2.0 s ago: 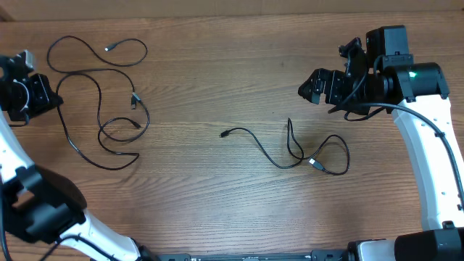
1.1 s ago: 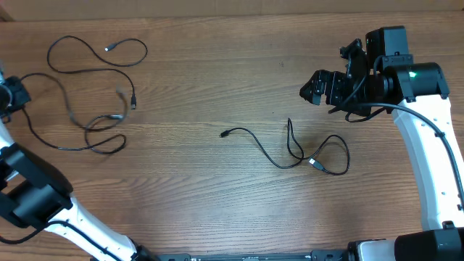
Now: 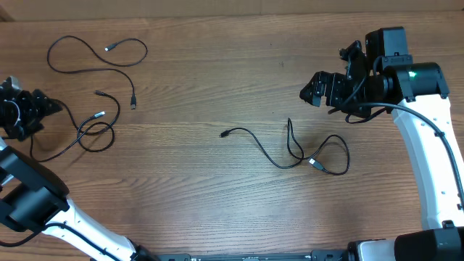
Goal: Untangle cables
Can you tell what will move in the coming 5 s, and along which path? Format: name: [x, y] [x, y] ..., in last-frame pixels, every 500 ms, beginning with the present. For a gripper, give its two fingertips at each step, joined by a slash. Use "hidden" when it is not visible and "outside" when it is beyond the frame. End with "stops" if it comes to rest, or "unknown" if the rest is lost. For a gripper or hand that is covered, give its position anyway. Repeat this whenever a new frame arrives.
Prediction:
robot's left gripper: [46, 125]/[63, 107] [27, 125]/[58, 99] [49, 152]/[79, 124] [61, 149]/[79, 128] [81, 157]/[93, 142] [83, 140]/[90, 132] [84, 127]/[89, 121] [69, 100]/[76, 92] [65, 69]/[90, 46] [154, 60]/[188, 55] [194, 97]/[230, 99]

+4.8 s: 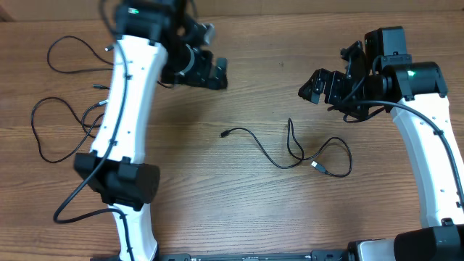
kinked black USB cable: [295, 149] [295, 149] [295, 149] [295, 149] [295, 149] [297, 148] [302, 103] [304, 81] [304, 95] [319, 94] [325, 88]
robot's left gripper: [191, 85]/[226, 87] [197, 115]/[232, 113] [241, 125]/[276, 127] [276, 127]/[311, 124] [281, 132]/[309, 127] [299, 137]/[300, 137] [312, 82]/[312, 82] [312, 81]/[312, 81] [314, 86]/[314, 86] [325, 77]/[325, 78] [338, 83]/[338, 83]
robot's right gripper: [303, 93]/[334, 106] [310, 91]/[342, 105] [350, 86]/[380, 107] [361, 87]/[390, 111] [361, 87]/[390, 111] [361, 87]/[390, 111] [361, 87]/[390, 111] [361, 87]/[390, 111] [346, 86]/[370, 111] [301, 95]/[326, 107] [312, 88]/[343, 104]

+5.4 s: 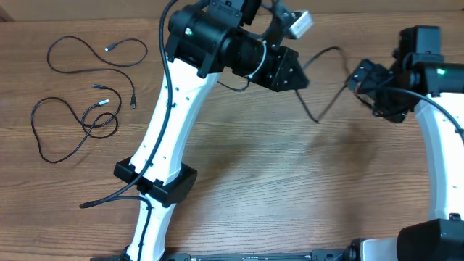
kinked black USB cable: [330, 84] [282, 89] [298, 87] [319, 85] [328, 80] [309, 77] [241, 103] [253, 93] [274, 88] [300, 100] [325, 111]
robot's left gripper: [304, 83]/[304, 83] [280, 73]/[280, 73] [307, 62]/[307, 62] [322, 71]/[322, 71] [322, 74]/[322, 74] [293, 57]/[293, 57] [270, 67]/[270, 66] [276, 72]/[276, 72] [310, 51]/[310, 51] [322, 59]/[322, 59] [329, 69]/[329, 69]
robot's right gripper: [350, 83]/[381, 106] [363, 79]/[390, 104] [296, 84]/[321, 91] [306, 77]/[338, 88] [348, 71]/[382, 90] [384, 74]/[414, 100] [359, 70]/[385, 95] [357, 73]/[383, 97] [322, 77]/[350, 90] [302, 76]/[332, 80] [311, 61]/[341, 71]

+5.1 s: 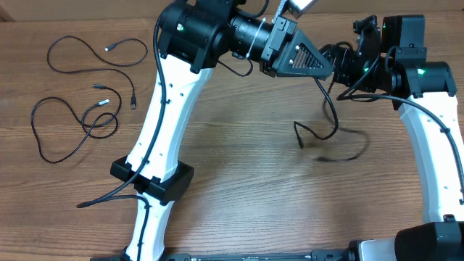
kinked black USB cable: [332, 115] [303, 89] [273, 78] [254, 92] [254, 111] [254, 130] [254, 141] [254, 141] [254, 141] [257, 140] [265, 121]
robot's left gripper: [329, 69]/[329, 69] [294, 40]/[294, 40] [281, 33]/[282, 32] [260, 62]/[263, 61] [225, 57]/[253, 57] [233, 90]/[266, 94] [229, 128]/[258, 127] [245, 143]/[271, 140] [249, 151]/[269, 147] [259, 149]/[261, 149] [272, 113]/[273, 113]
robot's right gripper: [308, 64]/[338, 73] [299, 83]/[325, 86] [295, 93]/[318, 93] [304, 86]/[332, 90] [312, 82]/[344, 89] [342, 77]/[373, 95] [356, 77]/[386, 98] stops

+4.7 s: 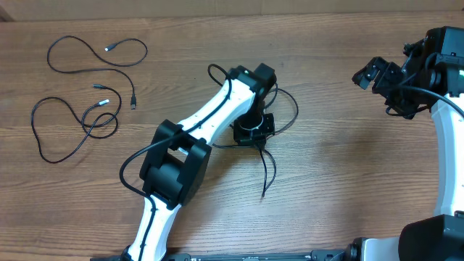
kinked black USB cable: [258, 140] [270, 109] [252, 71] [226, 75] [165, 81] [99, 69] [57, 85] [55, 123] [41, 166] [41, 176] [59, 186]
robot's left gripper: [262, 148]/[262, 148] [276, 86]/[276, 86] [244, 29]/[244, 29] [219, 20]/[219, 20] [139, 12]/[139, 12] [40, 16]/[40, 16] outside [6, 94]/[6, 94] outside outside [39, 195]/[39, 194]

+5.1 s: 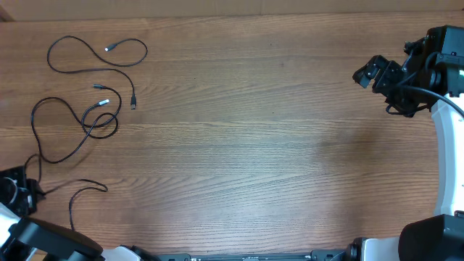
kinked black USB cable: [64, 188] [64, 187] [64, 187] [62, 183] [61, 158] [64, 152] [67, 154] [66, 157] [58, 163] stops
robot's left gripper: [44, 199]/[44, 198] [50, 210]/[50, 189] [60, 210]/[65, 173] [74, 189]/[75, 185] [63, 149]/[63, 149] [63, 131]/[64, 131] [66, 172]/[67, 171] [59, 190]/[64, 180] [55, 190]/[55, 190] [51, 200]/[56, 169] [19, 181]/[29, 142]

